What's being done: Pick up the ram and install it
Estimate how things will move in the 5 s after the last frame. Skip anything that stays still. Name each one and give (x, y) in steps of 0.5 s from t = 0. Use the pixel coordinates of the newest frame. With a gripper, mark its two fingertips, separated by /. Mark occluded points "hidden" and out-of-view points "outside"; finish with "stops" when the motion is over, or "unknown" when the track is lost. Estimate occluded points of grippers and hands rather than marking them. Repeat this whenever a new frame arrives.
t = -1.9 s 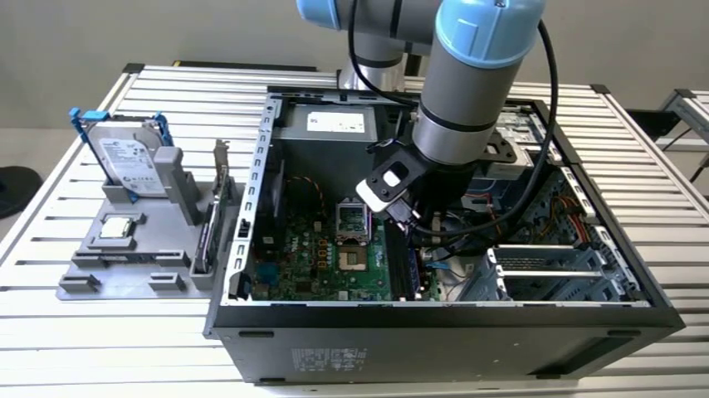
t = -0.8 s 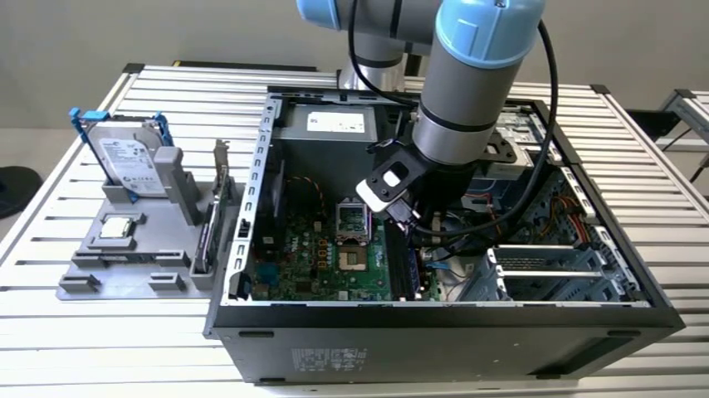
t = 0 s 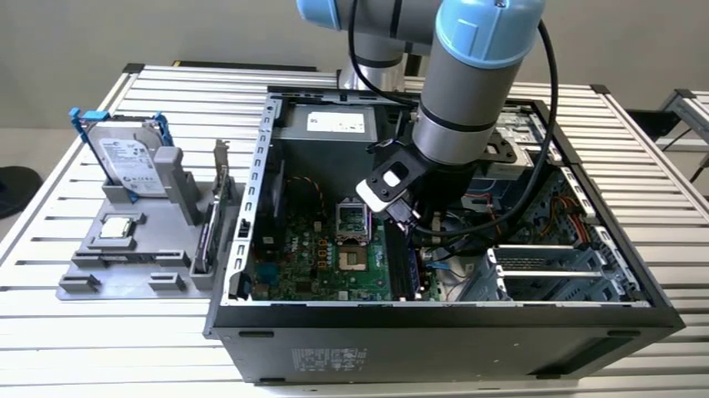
gripper: (414, 246)/(414, 246) (414, 245)/(414, 245) (415, 241)/(415, 241) (418, 235)/(418, 235) (420, 227)/(420, 227) (424, 217)/(424, 217) (427, 208)/(427, 208) (430, 201)/(430, 201) (432, 195)/(432, 195) stops

